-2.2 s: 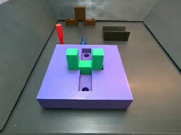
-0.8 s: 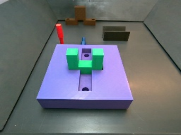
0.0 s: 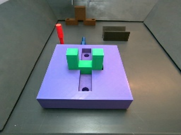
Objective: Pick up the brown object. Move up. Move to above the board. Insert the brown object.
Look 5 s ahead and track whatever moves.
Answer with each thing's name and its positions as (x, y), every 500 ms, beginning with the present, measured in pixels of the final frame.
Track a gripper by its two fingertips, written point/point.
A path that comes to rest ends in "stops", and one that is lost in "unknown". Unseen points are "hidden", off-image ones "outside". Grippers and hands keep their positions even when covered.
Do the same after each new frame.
gripper: (88, 5)/(73, 4) (88, 8)/(73, 6) (87, 11)/(73, 9) (87, 13)/(73, 11) (87, 13)/(72, 12) (83, 13)/(76, 12) (82, 12)/(76, 12) (83, 13)/(76, 12) (83, 10)/(76, 10) outside outside

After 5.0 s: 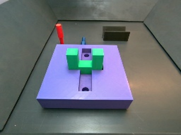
brown T-shaped block: hidden hidden hidden hidden hidden (102, 2) (93, 8) (86, 20) (84, 33) (84, 44) (83, 55)
gripper: outside outside outside outside outside outside outside outside (82, 22)/(82, 16) (82, 32)/(84, 25) (84, 43)/(85, 35)

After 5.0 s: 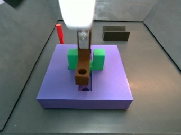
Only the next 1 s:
brown T-shaped block: (83, 55) (88, 64) (86, 65)
gripper: (84, 43)/(85, 35) (88, 50)/(89, 43) (86, 51)/(86, 43)

